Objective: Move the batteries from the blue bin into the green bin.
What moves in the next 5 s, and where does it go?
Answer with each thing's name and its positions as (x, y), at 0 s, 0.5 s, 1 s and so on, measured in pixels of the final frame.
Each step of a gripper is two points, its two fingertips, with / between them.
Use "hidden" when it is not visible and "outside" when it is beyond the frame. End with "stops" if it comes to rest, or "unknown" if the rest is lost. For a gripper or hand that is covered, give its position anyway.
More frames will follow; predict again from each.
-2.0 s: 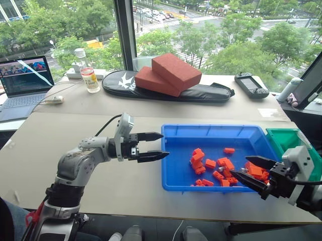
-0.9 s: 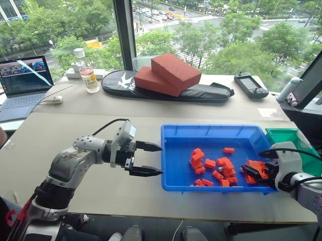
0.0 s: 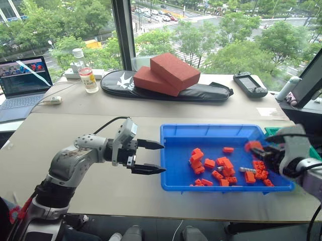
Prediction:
large red block: (253, 147) (200, 139) (204, 145) stops
silver battery: (248, 171) (248, 171) (248, 171) (248, 171) (248, 171) (258, 160) (275, 141) (299, 127) (299, 142) (299, 158) (299, 167)
right gripper: (250, 150)/(262, 146) (198, 142)/(207, 136) (207, 138)/(225, 127) (231, 152)/(247, 140) (236, 169)/(247, 157) (247, 163)/(255, 152) (264, 145)/(269, 137) (288, 131)/(291, 125) (261, 146)/(270, 140) (234, 162)/(248, 155) (219, 169)/(237, 162)

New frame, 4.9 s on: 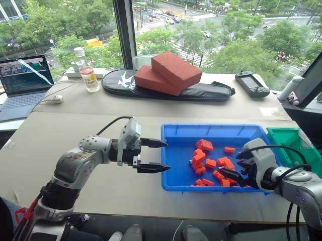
red block: (229, 165) (233, 163) (251, 157) (260, 163) (248, 167) hidden hidden hidden hidden (247, 170) (247, 170)
silver battery: (225, 168) (225, 168) (225, 168) (225, 168) (225, 168) (225, 168) (225, 168) (239, 162) (273, 149) (305, 140) (300, 164)
right gripper: (218, 170)/(236, 163) (225, 165)/(241, 159) (246, 159)/(258, 155) (253, 164)/(265, 160) (226, 163)/(243, 156) (215, 166)/(233, 159) (214, 168)/(233, 162) (227, 163)/(244, 158) (260, 149)/(272, 146) (298, 142)/(304, 138) (271, 143)/(280, 134)

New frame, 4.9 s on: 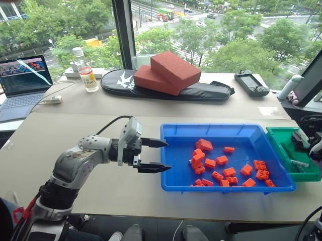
red block: (198, 158) (198, 158) (198, 158) (198, 158) (225, 143) (247, 150) (254, 153) stops
right gripper: (292, 138)/(298, 131) (190, 164)/(205, 148) (188, 161)/(203, 150) (190, 159)/(204, 150) (215, 146)/(230, 138) (229, 138)/(245, 130) (190, 154)/(206, 141) (179, 158)/(195, 146) (184, 162)/(195, 151) (183, 163)/(195, 153) (183, 161)/(194, 155)

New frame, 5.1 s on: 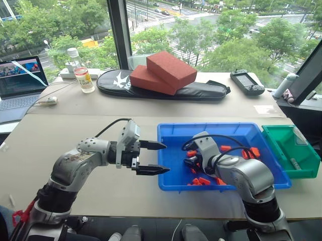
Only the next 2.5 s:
silver battery: (193, 159) (211, 134) (256, 131) (300, 129) (293, 150) (294, 162)
right gripper: (184, 161)/(194, 156) (202, 136)/(211, 133) (248, 131)/(256, 127) (295, 127)/(301, 122) (251, 150)/(258, 135) (209, 167)/(219, 146)

